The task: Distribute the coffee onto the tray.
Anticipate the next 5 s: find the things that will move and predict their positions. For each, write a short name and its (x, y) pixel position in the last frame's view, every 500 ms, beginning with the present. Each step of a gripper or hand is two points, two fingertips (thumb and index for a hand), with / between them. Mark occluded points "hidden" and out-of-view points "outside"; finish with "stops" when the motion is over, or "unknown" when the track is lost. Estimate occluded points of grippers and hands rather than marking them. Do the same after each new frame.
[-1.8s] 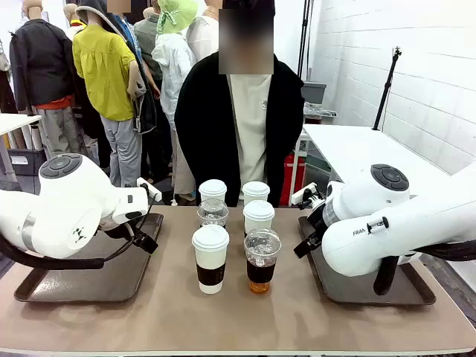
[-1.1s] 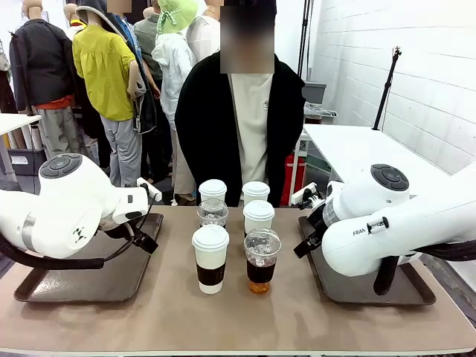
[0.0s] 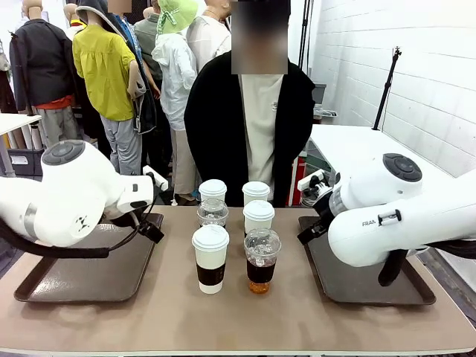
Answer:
white paper coffee cup: (213, 206) (213, 206) (213, 206) (213, 206) (213, 206) (213, 206) (213, 206) (213, 206) (197, 203) (170, 198) (143, 193)
hand on the left: outside outside (207, 207)/(201, 213) (200, 209)/(194, 215) (198, 211)/(192, 217) (201, 213)/(195, 219) (201, 210)/(194, 216) (208, 188)/(192, 201) (200, 175)/(177, 188) (179, 176)/(153, 180) (157, 177)/(129, 173)
robot's left gripper: (159, 241)/(137, 225) (168, 219)/(147, 200) (168, 215)/(147, 195) (166, 204)/(151, 183) (157, 199)/(145, 179) (143, 195)/(130, 175) stops
robot's right gripper: (325, 226)/(302, 239) (335, 210)/(311, 226) (337, 204)/(315, 222) (334, 187)/(314, 206) (330, 179)/(315, 198) (335, 181)/(322, 200) stops

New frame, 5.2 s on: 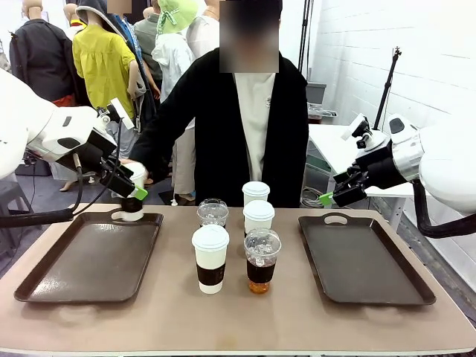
white paper coffee cup: (132, 191) (90, 218) (80, 226) (79, 230) stops
hand on the left: (148, 177)/(119, 170) (110, 197)/(68, 191) (122, 194)/(90, 189) (147, 186)/(132, 181) (186, 197)/(177, 199) (202, 202)/(196, 208) (202, 204)/(195, 210) (201, 206)/(194, 212) (200, 208)/(194, 213) (226, 196)/(217, 206) (257, 180)/(246, 196)
robot's right gripper: (335, 180)/(322, 199) (334, 184)/(326, 203) (325, 193)/(326, 212) (323, 205)/(326, 227) (317, 206)/(316, 228) (319, 210)/(318, 232) (315, 218)/(316, 237) (304, 232)/(308, 253) (296, 245)/(301, 266) stops

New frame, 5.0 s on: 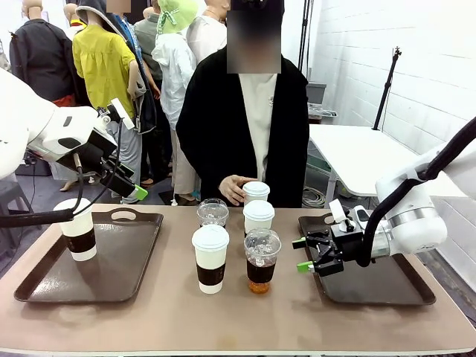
white paper coffee cup: (255, 208) (255, 208) (252, 200) (225, 190) (180, 184) (131, 190) (100, 202) (92, 207) stops
clear iced coffee cup: (261, 260) (261, 260) (261, 260) (261, 260) (261, 260) (261, 260) (261, 260) (261, 260) (277, 248) (314, 231) (339, 228)
hand on the left: (257, 180)/(246, 196) (249, 184)/(251, 199) (249, 180)/(251, 194) (220, 170)/(222, 184) (181, 160)/(170, 176) (141, 167)/(114, 177) (111, 178)/(81, 180) (103, 183)/(70, 187) (161, 182)/(142, 190) (201, 192)/(194, 199) (202, 201)/(196, 207)
robot's right gripper: (293, 247)/(298, 268) (284, 253)/(289, 273) (276, 253)/(281, 272) (273, 254)/(278, 274) (268, 255)/(274, 276) (260, 255)/(266, 276) (255, 258)/(262, 277) (254, 259)/(260, 276) (266, 247)/(272, 263) (304, 226)/(310, 241) (337, 225)/(342, 240)

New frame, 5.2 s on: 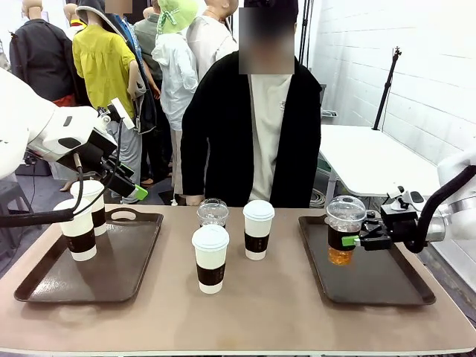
white paper coffee cup: (210, 258) (210, 258) (210, 258) (210, 258) (210, 258) (210, 258) (207, 253) (185, 238) (123, 233) (77, 246) (63, 251)
clear iced coffee cup: (344, 230) (343, 230) (341, 220) (338, 217) (337, 218) (339, 216) stops
hand on the left: (202, 202)/(196, 208) (202, 204)/(196, 210) (197, 205)/(189, 211) (183, 201)/(175, 206) (184, 200)/(169, 208) (215, 212)/(190, 231) (220, 218)/(207, 230) (195, 204)/(179, 214) (141, 205)/(110, 208) (98, 226)/(59, 222) (87, 232)/(45, 228)
robot's right gripper: (337, 227)/(343, 241) (337, 227)/(342, 240) (336, 214)/(339, 225) (334, 215)/(335, 225) (334, 215)/(335, 225) (337, 213)/(337, 222) (339, 212)/(339, 221) (341, 213)/(341, 222) (355, 218)/(354, 226) (361, 221)/(359, 229) (360, 221)/(359, 229)

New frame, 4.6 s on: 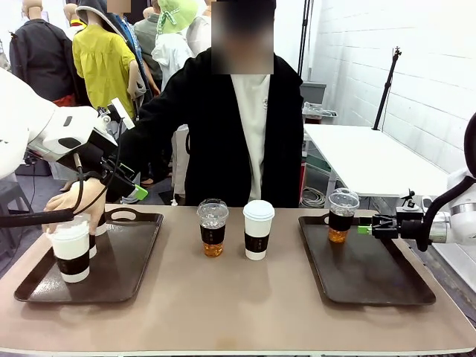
white paper coffee cup: (71, 248) (61, 252) stops
white paper coffee cup: (257, 229) (257, 229) (257, 229) (257, 229) (257, 229) (257, 229) (257, 229) (257, 229) (255, 216) (251, 193) (243, 172)
hand on the left: (92, 230)/(54, 226) (86, 233)/(43, 228) (172, 184)/(148, 193) (204, 183)/(189, 190) (203, 199)/(192, 203) (202, 203)/(193, 208) (200, 206)/(192, 211) (193, 203)/(186, 208) (196, 191)/(188, 198) (205, 173)/(196, 184) (216, 155)/(205, 169)
hand on the right: outside outside outside outside outside outside (283, 209)/(291, 217) (259, 212)/(279, 223) (247, 201)/(268, 214) (243, 181)/(259, 196) (237, 162)/(245, 178)
robot's right gripper: (360, 221)/(359, 229) (360, 221)/(359, 229) (359, 225)/(358, 233) (353, 232)/(353, 242) (330, 231)/(332, 243) (310, 232)/(313, 246) (300, 231)/(302, 244) stops

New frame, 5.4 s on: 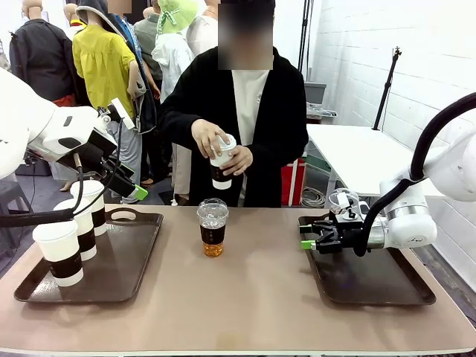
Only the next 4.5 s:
white paper coffee cup: (222, 161) (192, 162) (138, 184) (133, 199) (130, 210) stops
hand on the left: (228, 142)/(220, 155) (197, 144)/(188, 151) (151, 170)/(127, 165) (151, 185)/(126, 179) (169, 191)/(147, 188) (216, 186)/(207, 192) (206, 198)/(200, 204) (203, 200)/(196, 206) (197, 202)/(190, 207) (194, 204)/(187, 209)
hand on the right: (222, 150)/(222, 164) (221, 156)/(216, 170) (256, 190)/(257, 196) outside outside outside outside outside outside outside
robot's right gripper: (300, 231)/(302, 244) (300, 231)/(302, 244) (298, 231)/(300, 245) (280, 231)/(281, 244) (261, 225)/(261, 238) (248, 221)/(247, 233) (248, 220)/(247, 233) (245, 220)/(245, 233) (237, 222)/(237, 235) (232, 226)/(232, 239)

